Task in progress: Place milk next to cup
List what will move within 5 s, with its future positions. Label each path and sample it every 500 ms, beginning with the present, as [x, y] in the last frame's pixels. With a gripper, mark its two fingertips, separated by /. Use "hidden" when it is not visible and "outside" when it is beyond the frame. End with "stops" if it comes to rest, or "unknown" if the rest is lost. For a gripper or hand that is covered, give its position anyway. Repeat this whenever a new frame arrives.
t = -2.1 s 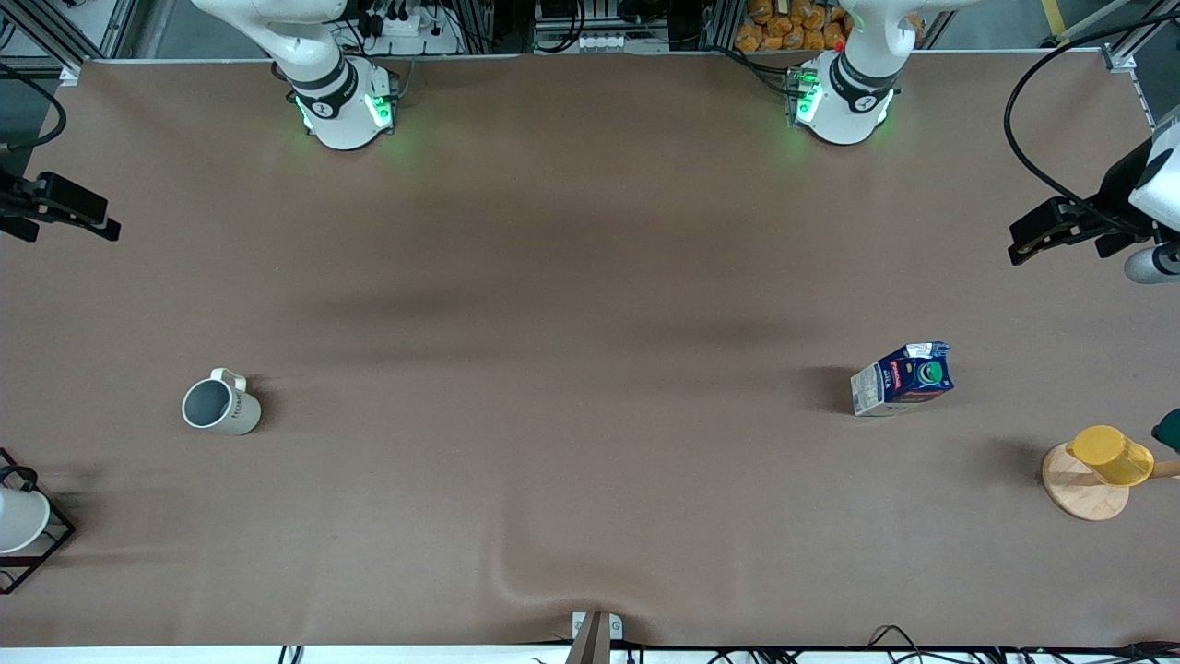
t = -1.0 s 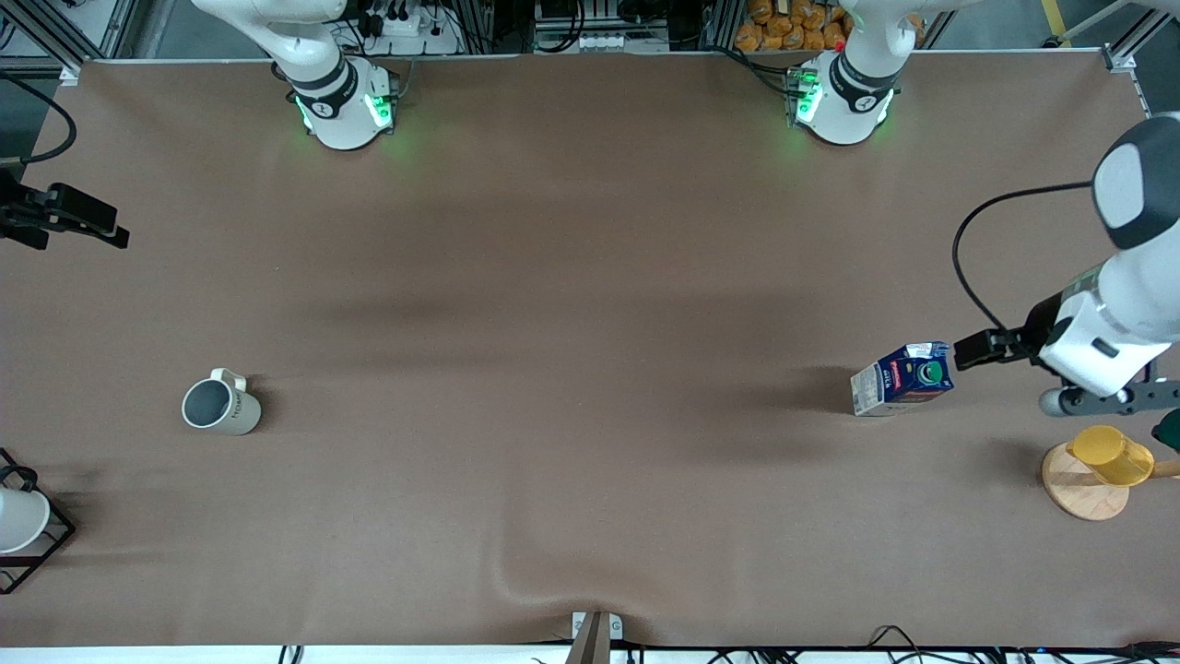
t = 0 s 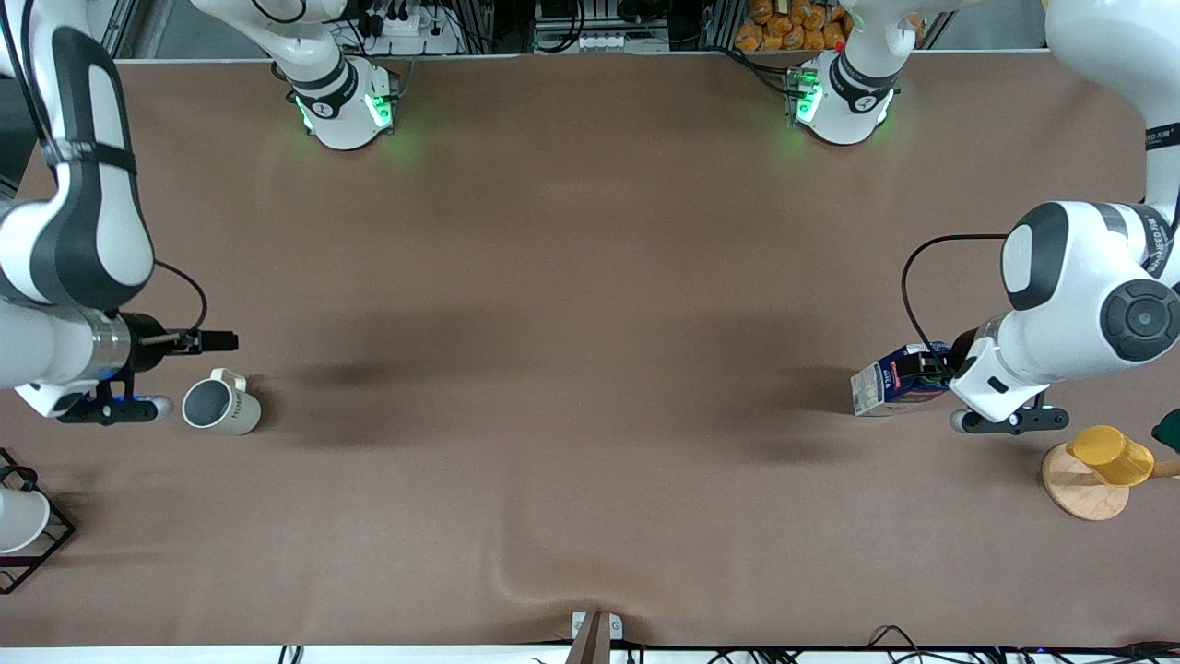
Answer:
grey mug: [221, 402] [221, 402] [221, 402] [221, 402] [222, 409] [267, 409] [357, 396] [437, 384] [499, 373] [537, 367] [542, 365]
blue and white milk carton: [900, 378] [900, 378] [900, 378] [900, 378] [902, 378] [901, 376] [895, 373] [875, 366] [814, 348] [760, 322] [708, 305]
robot's left gripper: [903, 372]/[962, 369] [898, 371]/[956, 369] [900, 372]/[958, 369] [904, 372]/[961, 369] [906, 373]/[950, 370] [913, 373]/[939, 372] [918, 374]/[944, 372] [891, 356]/[917, 356] [823, 338]/[849, 336] [767, 309]/[793, 306] [713, 285]/[739, 284]
robot's right gripper: [176, 342]/[233, 341] [169, 368]/[219, 365] [196, 391]/[245, 385] [221, 399]/[259, 394] [240, 399]/[243, 398] [249, 421]/[253, 420] [368, 412]/[371, 411] [453, 381]/[457, 381] [516, 378]/[518, 379] [552, 373]/[554, 374] [546, 368]/[568, 383]

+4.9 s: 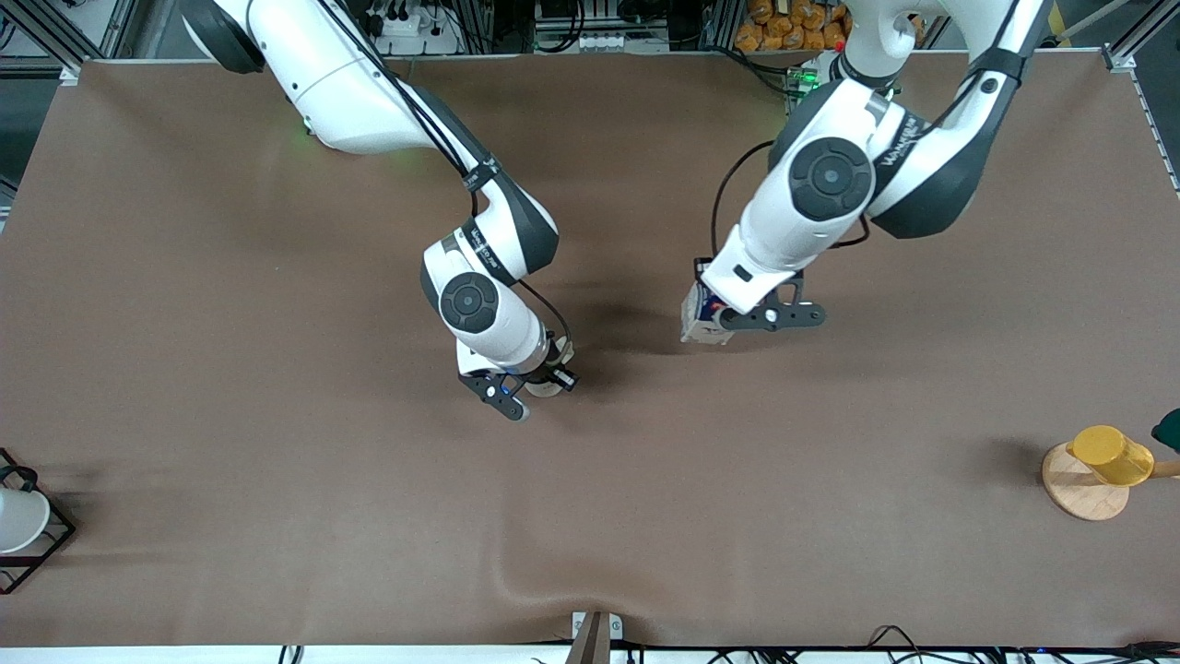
blue and white milk carton: [712, 306] [665, 295] [614, 287] [582, 292] [575, 293] [569, 291] [563, 290] [560, 292] stops
robot's left gripper: [718, 287]/[744, 286] [661, 271]/[686, 268] [605, 268]/[630, 266] [572, 274]/[596, 272] [566, 277]/[592, 275] [555, 279]/[585, 278] [549, 273]/[579, 273] [540, 278]/[580, 279] [531, 281]/[587, 281] [672, 298]/[737, 283] [885, 314]/[958, 301]
robot's right gripper: [548, 368]/[568, 382] [473, 363]/[517, 392] [306, 352]/[361, 365] [173, 334]/[234, 327] [94, 290]/[159, 275] [64, 262]/[132, 250] [72, 242]/[139, 241] [74, 242]/[140, 241] [61, 242]/[130, 242] [36, 240]/[111, 240] [36, 240]/[111, 241]

